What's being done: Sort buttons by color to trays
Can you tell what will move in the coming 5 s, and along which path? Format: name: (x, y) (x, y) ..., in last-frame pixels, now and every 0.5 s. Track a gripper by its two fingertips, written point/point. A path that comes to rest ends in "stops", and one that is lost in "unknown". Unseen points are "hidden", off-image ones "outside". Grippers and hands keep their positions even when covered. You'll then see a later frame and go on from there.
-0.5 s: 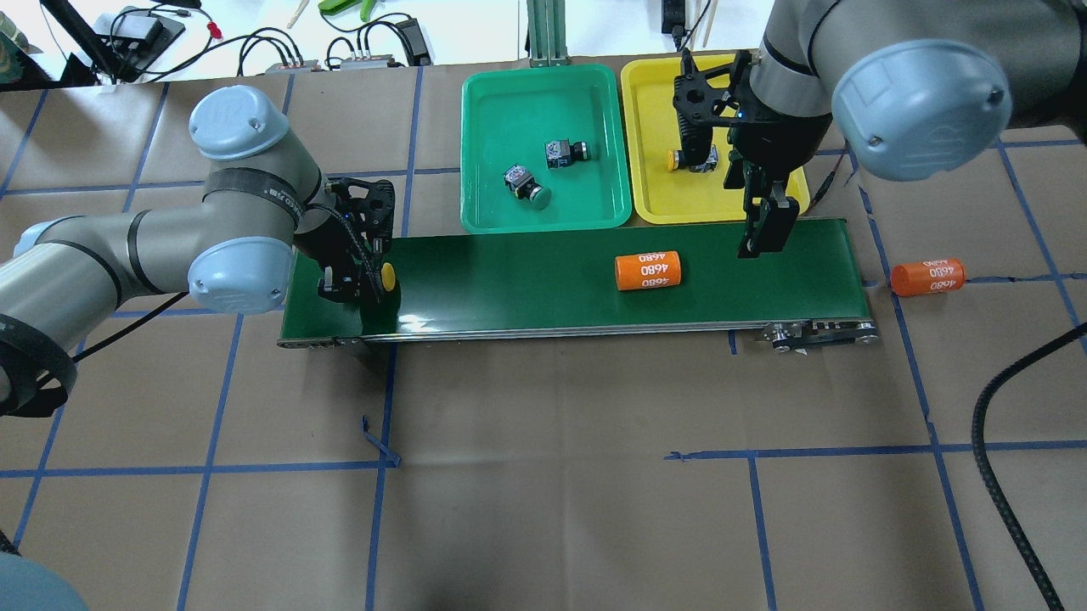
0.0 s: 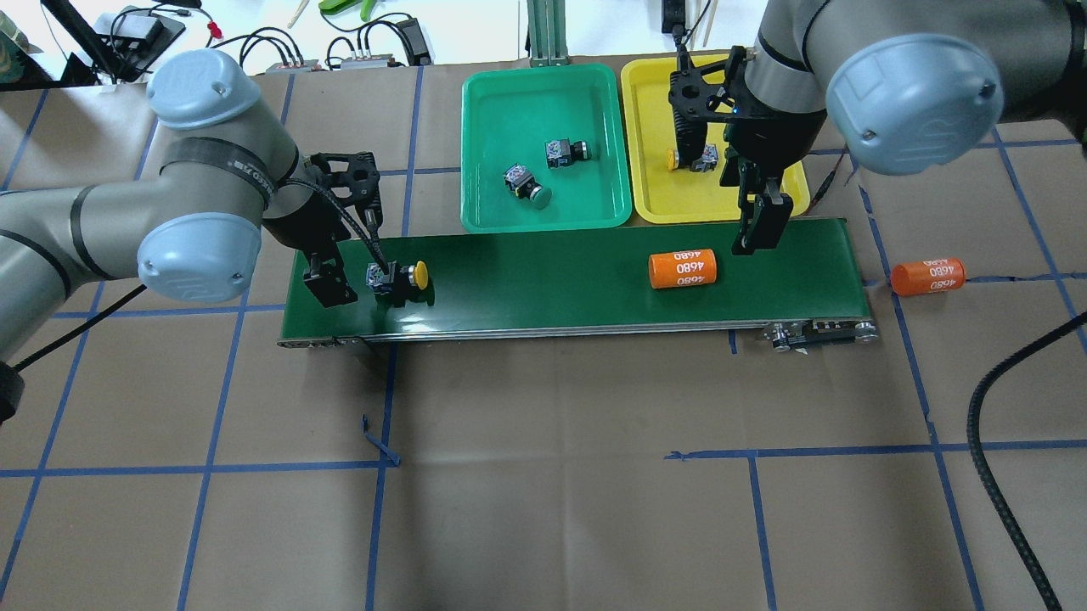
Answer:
yellow push button: (397, 277) (433, 275) (468, 273) (503, 273) (538, 271) (575, 270) (611, 269) (648, 261) (690, 247) (734, 214) (729, 140)
orange cylinder: (683, 268) (721, 267) (759, 266) (796, 264) (832, 266) (869, 275) (901, 308) (910, 334) stops
robot's left gripper: (344, 240)/(351, 296) (297, 213)/(344, 251) (284, 191)/(359, 196) (289, 175)/(372, 170) stops
robot's right gripper: (738, 251)/(728, 188) (735, 253)/(725, 191) (731, 259)/(721, 197) (710, 266)/(701, 205) (662, 268)/(657, 208) (607, 278)/(604, 219) (603, 294)/(601, 239) (639, 281)/(635, 233) (680, 260)/(677, 238) (726, 226)/(722, 203) (726, 150)/(723, 127)

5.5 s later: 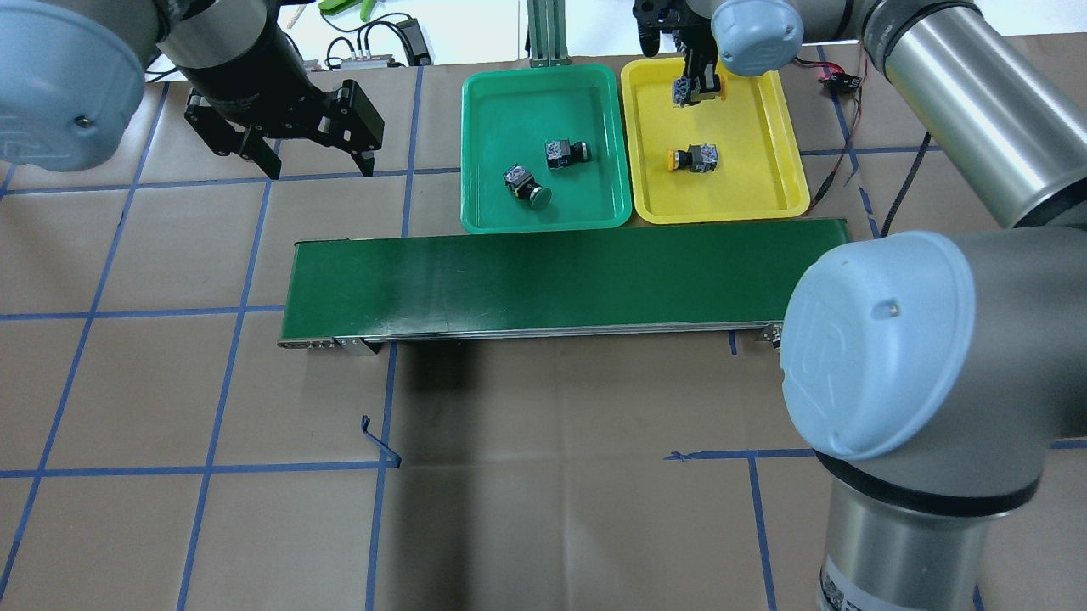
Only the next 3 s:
yellow push button: (698, 88) (678, 137) stops
robot's right gripper: (693, 99)/(690, 78) (678, 110)/(675, 80) (698, 100)/(694, 49) (740, 102)/(766, 56) (753, 137)/(828, 116) (739, 174)/(829, 173) (738, 150)/(827, 151)

